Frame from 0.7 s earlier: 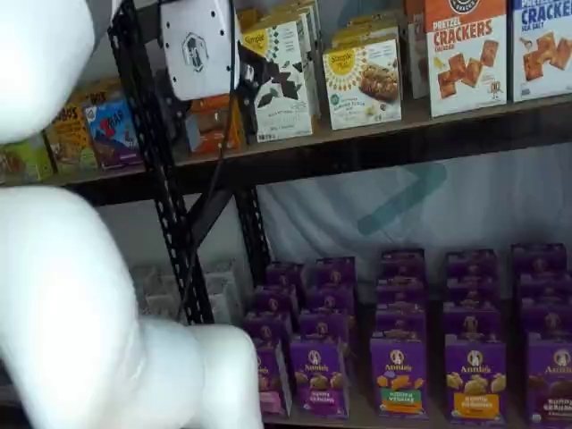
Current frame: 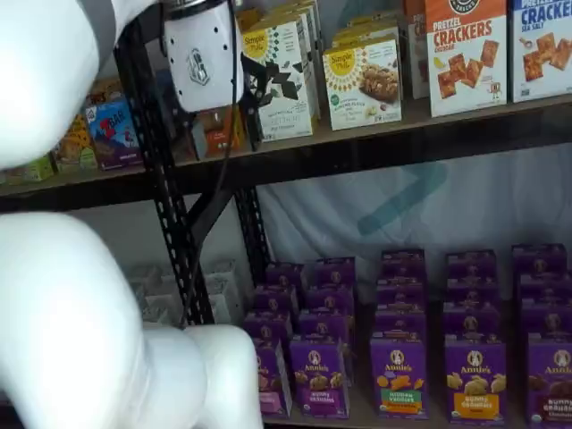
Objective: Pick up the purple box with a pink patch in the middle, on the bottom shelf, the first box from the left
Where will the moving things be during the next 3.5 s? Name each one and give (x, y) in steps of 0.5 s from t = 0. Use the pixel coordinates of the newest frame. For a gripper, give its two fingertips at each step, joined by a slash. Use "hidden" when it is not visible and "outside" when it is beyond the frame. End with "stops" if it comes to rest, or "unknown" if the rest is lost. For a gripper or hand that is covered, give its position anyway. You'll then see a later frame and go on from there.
gripper: (203, 150)/(253, 143) (212, 175)/(261, 169) (224, 217)/(271, 214) (234, 273)/(279, 271) (242, 316)/(284, 318) (251, 336)/(289, 338) (257, 349)/(293, 350) (257, 348)/(292, 348)

